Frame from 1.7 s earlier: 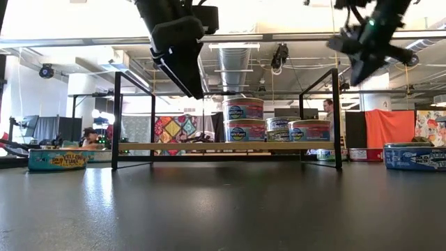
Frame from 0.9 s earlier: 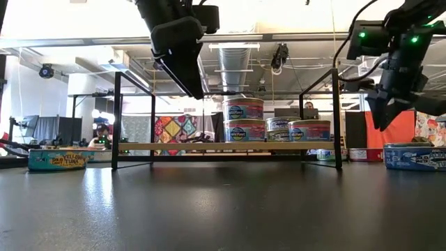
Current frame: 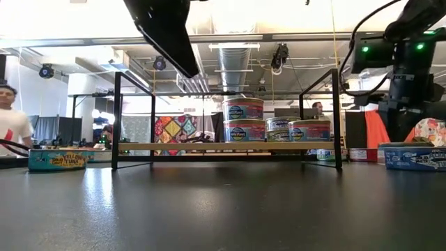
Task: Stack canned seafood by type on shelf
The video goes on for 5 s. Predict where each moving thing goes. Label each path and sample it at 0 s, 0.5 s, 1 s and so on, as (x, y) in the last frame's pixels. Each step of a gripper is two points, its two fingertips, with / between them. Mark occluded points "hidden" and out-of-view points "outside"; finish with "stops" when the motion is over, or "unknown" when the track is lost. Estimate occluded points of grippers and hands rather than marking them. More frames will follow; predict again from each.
blue and pink salmon can: (403, 155) (415, 156) (421, 157) (366, 161) (286, 164) (286, 164) (286, 164) (286, 164) (286, 164) (301, 163) (311, 163)
dark blue tuna can: (420, 159) (435, 161) (445, 162) hidden hidden hidden hidden hidden hidden hidden hidden
left gripper: (194, 77)/(188, 77) (171, 49)/(165, 47) (141, 31)/(131, 23) (111, 29)/(100, 18) (7, 33)/(63, 54) (117, 76)/(111, 71) (92, 119)/(93, 114) (68, 162)/(74, 156) (64, 162)/(71, 156) (100, 68)/(96, 66) (87, 76)/(85, 73)
right gripper: (399, 143)/(394, 142) (409, 142)/(402, 141) (413, 139)/(405, 139) (353, 135)/(344, 134) (248, 95)/(240, 89) (357, 71)/(351, 67) (336, 81)/(318, 89) (315, 91)/(284, 110) (276, 153)/(261, 141) (298, 174)/(280, 155) (310, 175)/(288, 155)

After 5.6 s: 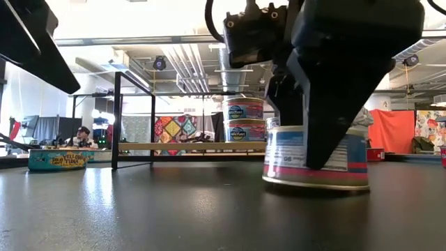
blue and pink salmon can: (316, 158) (349, 161) (371, 163) hidden hidden hidden (225, 0) (201, 0) hidden hidden (144, 33)
left gripper: (75, 92)/(72, 88) (88, 59)/(86, 55) (89, 42)/(87, 38) outside outside outside outside outside outside outside (136, 49)/(139, 14)
right gripper: (315, 169)/(292, 150) (358, 174)/(318, 154) (384, 178)/(335, 156) outside outside (219, 5)/(224, 0) (215, 26)/(222, 0) (201, 22)/(202, 0) outside outside outside

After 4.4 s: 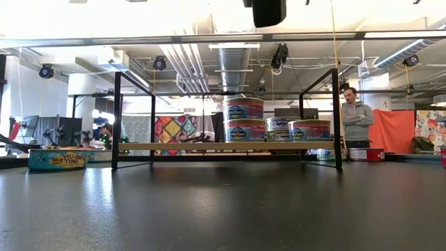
blue and pink salmon can: hidden (144, 33) (174, 80) (206, 125) (221, 141) (233, 153) (245, 163) (253, 163) (257, 163) (251, 165) (251, 165)
left gripper: outside (136, 49)/(139, 14) (166, 96)/(164, 50) (195, 141)/(194, 86) (185, 155)/(194, 103) (156, 164)/(178, 117) (137, 166)/(166, 128) (162, 147)/(179, 128) (205, 151)/(205, 141) (150, 142)/(169, 137) (160, 169)/(177, 152)
right gripper: outside outside (262, 12)/(274, 63) (254, 32)/(263, 62) (255, 66)/(259, 78) (267, 103)/(265, 107) (285, 121)/(276, 114) (321, 95)/(306, 69) (313, 149)/(305, 142) (312, 134)/(306, 127) (332, 159)/(328, 144)

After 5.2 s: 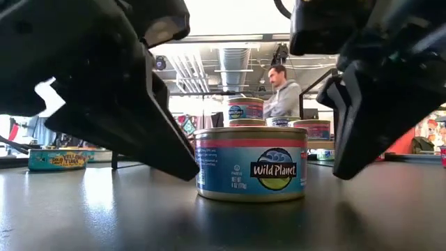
blue and pink salmon can: (251, 165) (251, 165) (251, 165) (249, 165) (246, 164) (255, 162) (253, 163) (246, 163) (238, 164) (236, 164) (234, 165)
left gripper: (193, 178)/(193, 157) (180, 185)/(185, 161) (168, 192)/(177, 165) (163, 196)/(174, 168) (186, 189)/(189, 167) (198, 181)/(197, 167) (205, 172)/(202, 164) (227, 162)/(224, 156) (250, 152)/(245, 148) (255, 149)/(250, 146) (240, 151)/(237, 147)
right gripper: (342, 178)/(337, 159) (338, 165)/(334, 151) (334, 153)/(331, 144) (319, 151)/(322, 142) (273, 179)/(290, 158) (269, 163)/(278, 151) (259, 158)/(271, 149) (243, 159)/(263, 150) (226, 161)/(254, 150) (223, 179)/(252, 159) (222, 193)/(250, 166)

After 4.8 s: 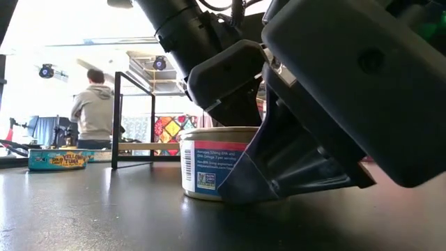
blue and pink salmon can: (236, 165) (232, 165) (229, 165) (239, 165) (240, 165) (259, 122) (278, 80) (298, 39) (326, 0) (362, 33) (362, 76)
left gripper: (256, 149)/(251, 145) (217, 154)/(217, 150) (179, 159)/(183, 155) (213, 167)/(215, 160) (214, 167)/(216, 160) (207, 135)/(207, 130) (201, 103)/(198, 100) (194, 79)/(190, 78) (187, 89)/(184, 86) (179, 82)/(176, 79) (176, 80)/(171, 79)
right gripper: (222, 193)/(252, 166) (221, 194)/(247, 166) (219, 195)/(241, 166) (212, 204)/(259, 167) (212, 205)/(261, 167) (241, 152)/(275, 125) (270, 99)/(290, 83) (293, 57)/(301, 49) outside (350, 35)/(380, 32) (348, 79)/(380, 79)

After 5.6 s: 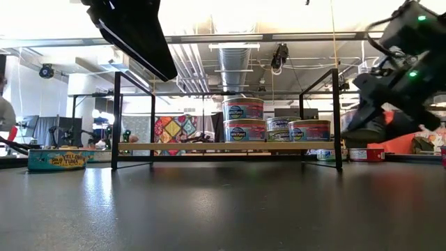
blue and pink salmon can: (363, 127) (355, 127) (346, 128) (334, 128) (330, 126) (365, 112) (368, 74) (338, 30) (316, 16) (305, 49) (293, 81)
blue and pink salmon can: (309, 131) (309, 131) (309, 131) (300, 130) (292, 130) stops
left gripper: (172, 78)/(166, 80) (171, 77)/(162, 81) (169, 75)/(159, 82) (166, 75)/(157, 82) (166, 75)/(157, 82) (174, 72)/(163, 79) (195, 60)/(183, 66) (201, 47)/(188, 54) (210, 40)/(197, 48) (225, 41)/(210, 50) (240, 41)/(224, 52)
right gripper: (346, 132)/(380, 135) (340, 136)/(370, 137) (333, 139)/(361, 138) (323, 135)/(348, 136) (323, 129)/(346, 133) (355, 117)/(373, 115) (372, 77)/(372, 71) (345, 37)/(338, 26) (325, 25)/(313, 13) (315, 56)/(303, 46) (305, 87)/(293, 78)

